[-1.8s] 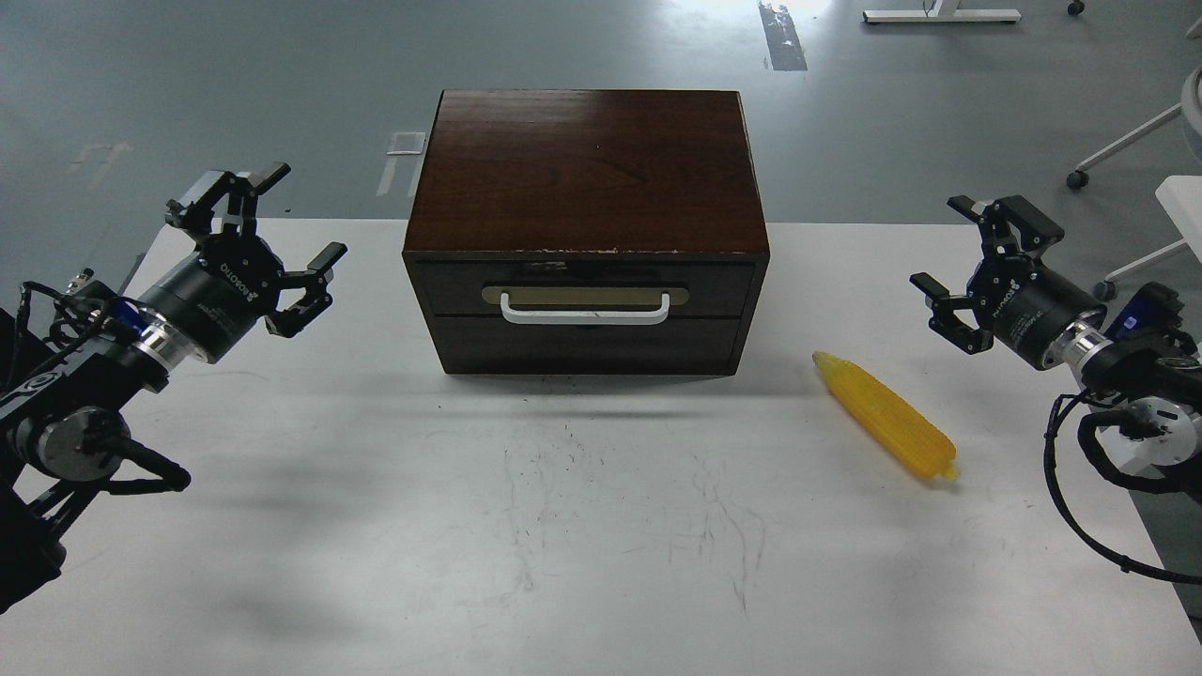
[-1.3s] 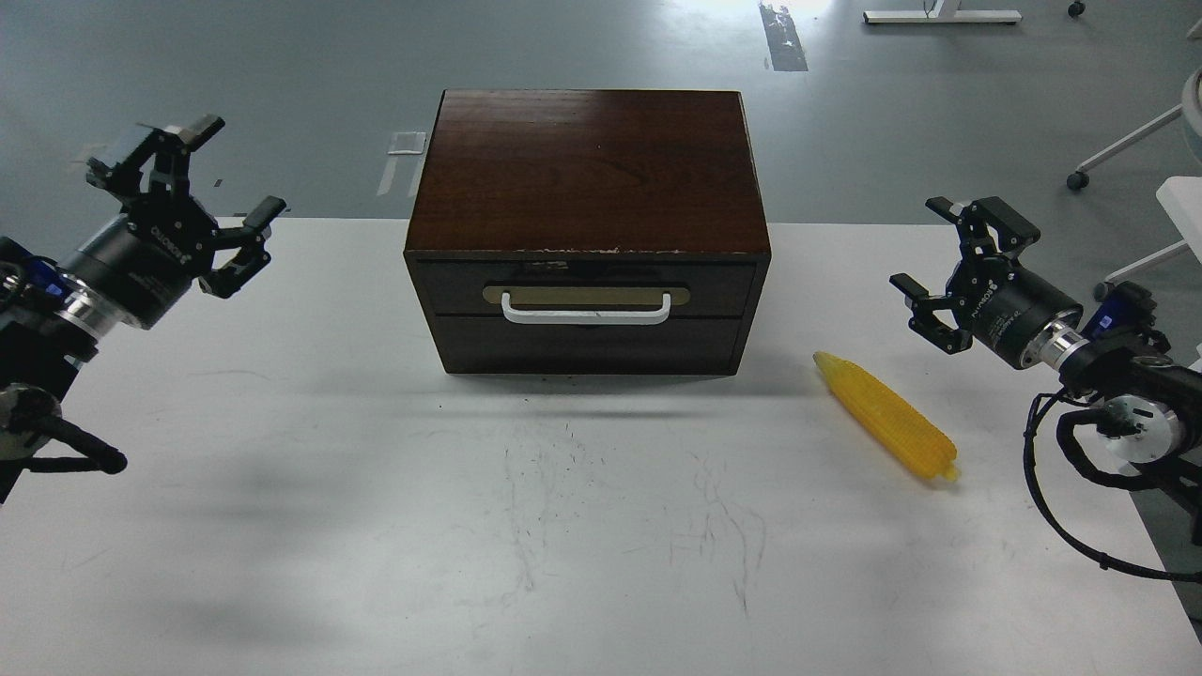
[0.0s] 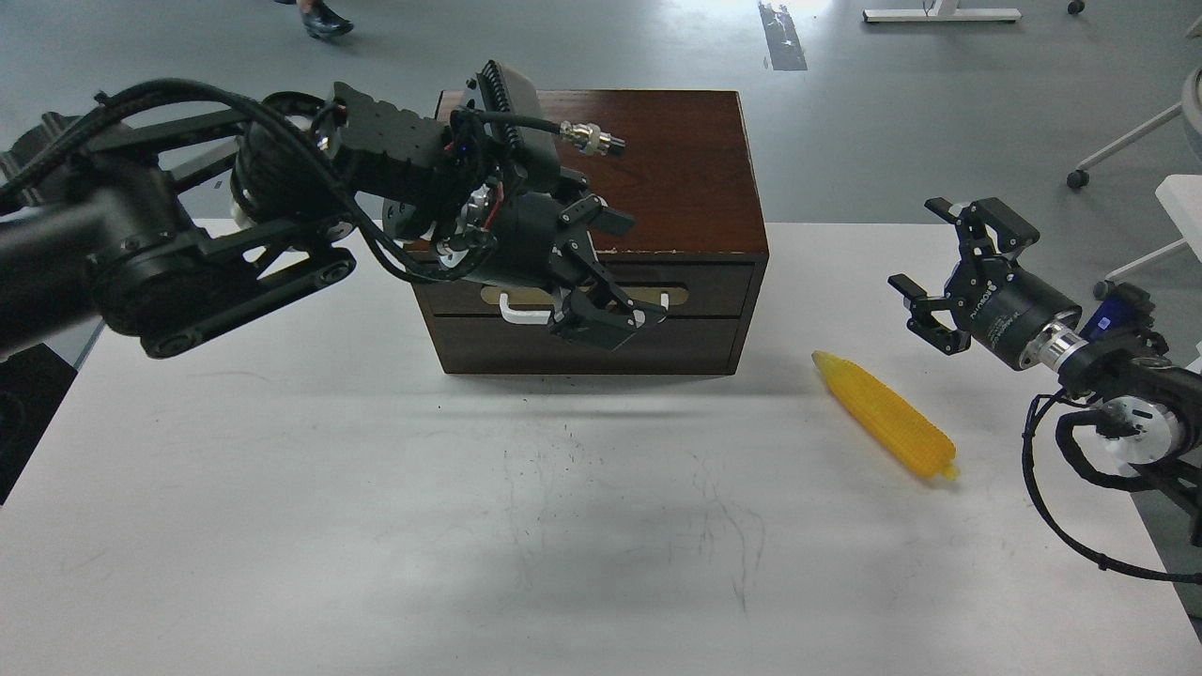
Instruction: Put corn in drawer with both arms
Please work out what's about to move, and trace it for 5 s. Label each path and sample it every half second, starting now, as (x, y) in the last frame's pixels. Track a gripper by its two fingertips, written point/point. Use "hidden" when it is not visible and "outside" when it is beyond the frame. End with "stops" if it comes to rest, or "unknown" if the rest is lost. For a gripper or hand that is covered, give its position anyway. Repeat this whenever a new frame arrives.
wooden drawer with white handle: (586, 293) (586, 293) (586, 293) (586, 293) (586, 293) (585, 301) (584, 313) (582, 330) stops
robot's left gripper: (667, 306)/(637, 221) (638, 354)/(620, 269) (617, 360)/(599, 279) (607, 363)/(588, 284) (612, 373)/(594, 294) (615, 401)/(602, 320) (636, 446)/(630, 359) (617, 482)/(618, 391) (620, 464)/(623, 371) (652, 381)/(635, 283) (563, 161)/(529, 178)
robot's right gripper: (939, 192)/(901, 263) (949, 186)/(910, 258) (951, 187)/(912, 259) (953, 186)/(913, 258) (974, 182)/(932, 254) (973, 183)/(932, 256) (974, 184)/(933, 256) (975, 184)/(934, 256) (981, 184)/(939, 256) stops

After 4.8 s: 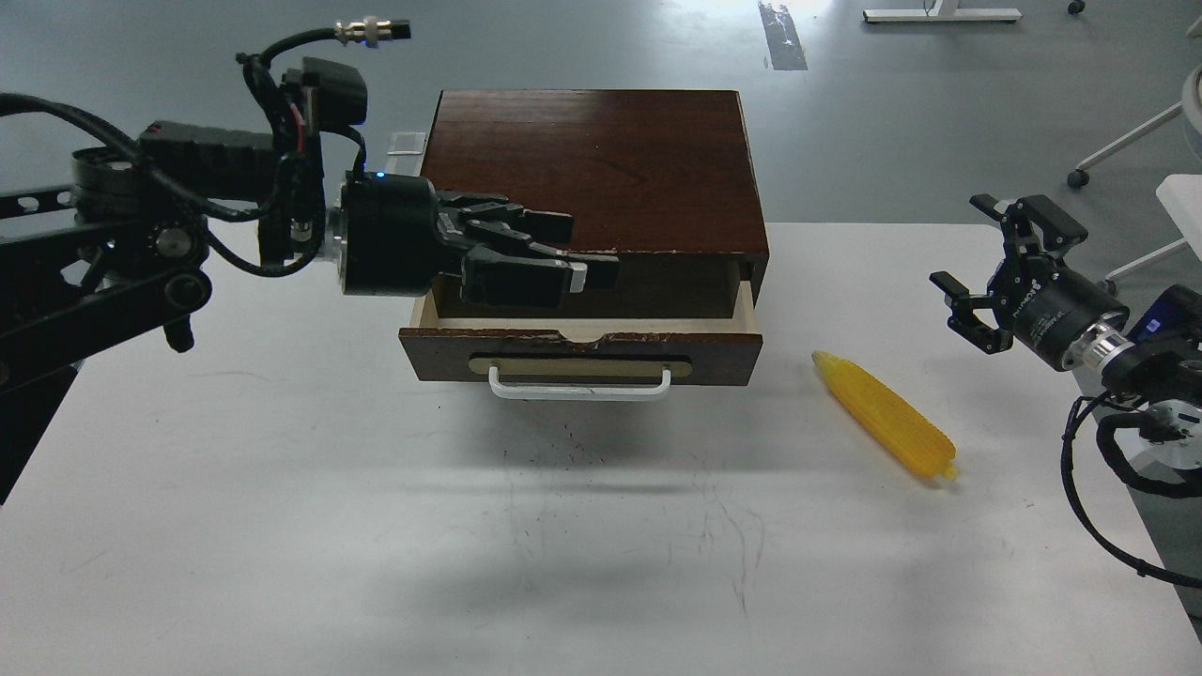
yellow corn cob: (886, 417) (886, 417) (886, 417) (886, 417) (886, 417) (885, 418) (874, 373) (848, 222) (670, 168) (557, 258) (566, 271)
robot's left gripper: (623, 265)/(581, 221) (356, 59)/(376, 140) (235, 142)/(291, 216) (246, 147)/(302, 221) (249, 146)/(305, 221) (249, 145)/(305, 221) (239, 142)/(296, 218) (235, 137)/(294, 214) (220, 129)/(280, 207) (208, 122)/(268, 202) (201, 121)/(262, 201)
robot's right gripper: (986, 188)/(944, 260) (996, 186)/(954, 259) (958, 209)/(950, 278) (889, 302)/(938, 315) (868, 394)/(923, 376) (865, 413)/(899, 398) (882, 413)/(885, 412) (853, 216)/(857, 213) (669, 160)/(672, 154) (570, 255)/(571, 249) (582, 272)/(583, 256)

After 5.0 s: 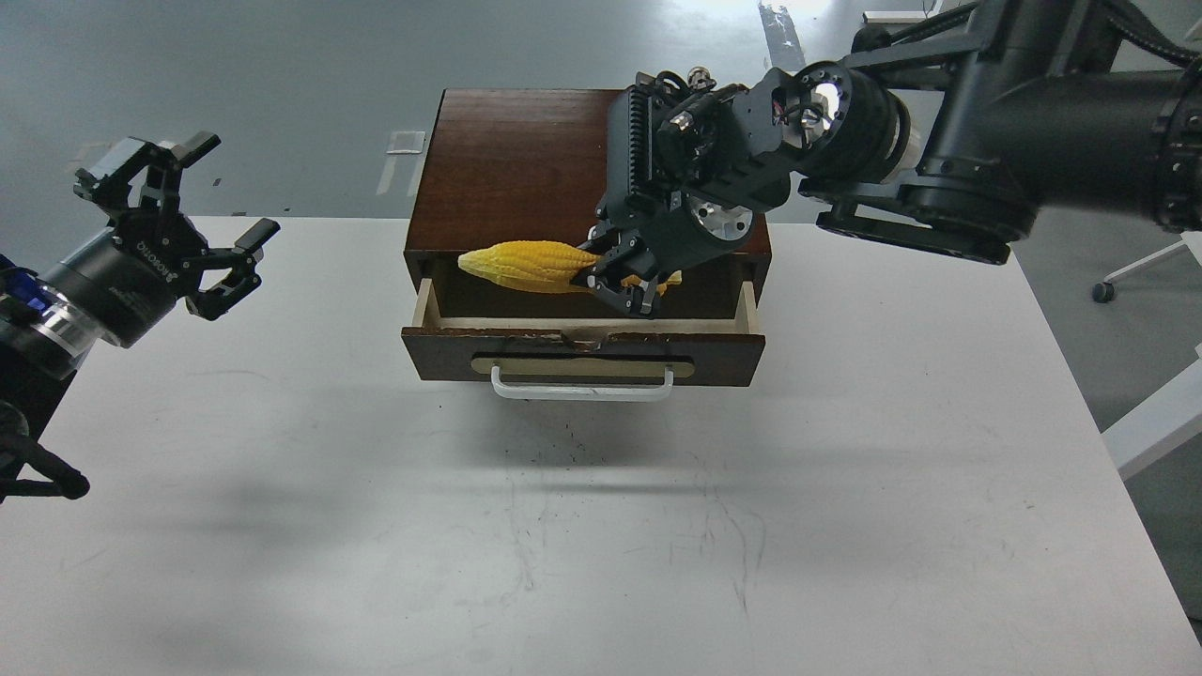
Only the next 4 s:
yellow corn cob: (565, 269) (572, 287) (574, 294) (575, 298) (577, 305) stops
robot's left gripper: (201, 121)/(262, 201) (201, 120)/(262, 200) (202, 121)/(263, 201) (204, 121)/(265, 201) (205, 122)/(266, 202) (207, 122)/(268, 202) (215, 127)/(275, 207) (225, 136)/(284, 215) unknown
robot's right gripper: (581, 268)/(582, 255) (588, 291)/(590, 265) (588, 306)/(590, 269) (589, 313)/(592, 263) (588, 312)/(591, 259) (601, 164)/(632, 101) (832, 27)/(860, 71) (943, 134)/(910, 204) unknown

